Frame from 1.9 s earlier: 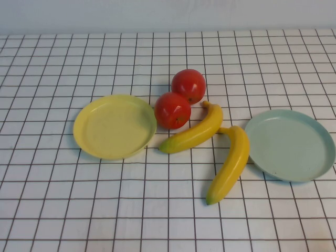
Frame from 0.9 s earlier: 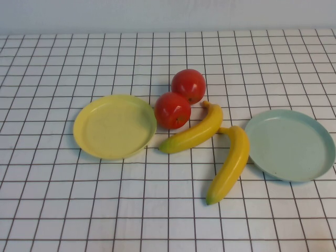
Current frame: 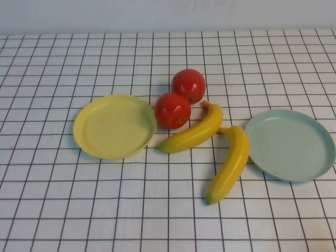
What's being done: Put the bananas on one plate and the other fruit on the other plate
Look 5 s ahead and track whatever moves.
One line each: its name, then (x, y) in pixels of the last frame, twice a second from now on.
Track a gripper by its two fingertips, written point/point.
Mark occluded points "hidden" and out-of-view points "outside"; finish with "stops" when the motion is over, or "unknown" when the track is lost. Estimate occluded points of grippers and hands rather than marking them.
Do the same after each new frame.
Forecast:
red apple: (173, 110) (173, 110) (173, 110) (173, 110) (173, 109) (170, 107) (143, 117) (116, 126) (94, 134) stops
robot's left gripper: outside outside (93, 134)/(94, 134) (128, 84)/(157, 102) (161, 95)/(184, 114) (165, 95)/(187, 113) (159, 66)/(180, 81) (100, 114)/(124, 126) (82, 117)/(111, 127) (105, 48)/(137, 62) (165, 65)/(192, 77)

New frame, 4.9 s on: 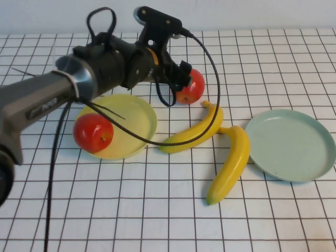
red apple: (188, 86) (186, 84) (187, 83) (161, 88) (134, 93) (127, 105) (138, 108) (139, 112) (137, 107) (136, 107) (139, 112)
robot's left gripper: (158, 62)/(185, 75) (178, 68)/(204, 78) (180, 71)/(203, 79) (158, 51)/(182, 61) (125, 71)/(151, 82) (105, 90)/(135, 97) (98, 50)/(103, 52) (32, 113)/(33, 113) (12, 167)/(12, 167) (4, 199)/(5, 199) outside

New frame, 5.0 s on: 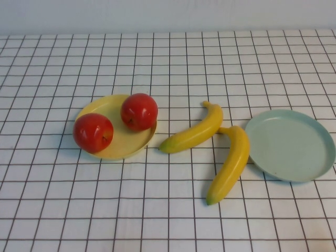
robot's right gripper: outside outside outside outside outside outside outside outside outside (323, 195)/(323, 195) (281, 197)/(281, 196)

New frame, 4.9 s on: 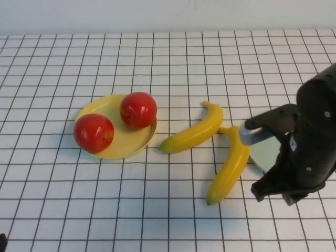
yellow banana: (232, 163) (232, 163) (228, 163) (223, 159) (222, 157) (222, 157) (222, 154) (290, 109) (312, 134) (313, 141) (314, 139)
yellow banana: (196, 131) (196, 131) (189, 129) (175, 127) (170, 126) stops
robot's right gripper: (292, 198)/(292, 198) (252, 190)/(276, 183) (217, 172)/(241, 168) (222, 175)/(235, 173) (254, 131)/(263, 130) (223, 168)/(249, 166) (222, 173)/(239, 171) (290, 133)/(310, 132) (321, 160)/outside (299, 128)/(328, 130) (203, 113)/(229, 111)

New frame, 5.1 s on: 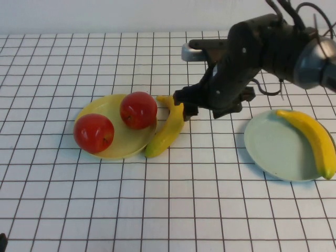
yellow banana: (169, 126) (169, 126) (175, 129) (214, 114) (258, 130) (288, 150) (288, 147) (284, 148) stops
robot's right gripper: (188, 115)/(213, 113) (164, 114)/(188, 114) (169, 118)/(184, 118) (187, 60)/(204, 60) (267, 137)/(285, 131) (280, 133)/(298, 129) (276, 144)/(301, 138) (295, 95)/(302, 94) outside outside outside

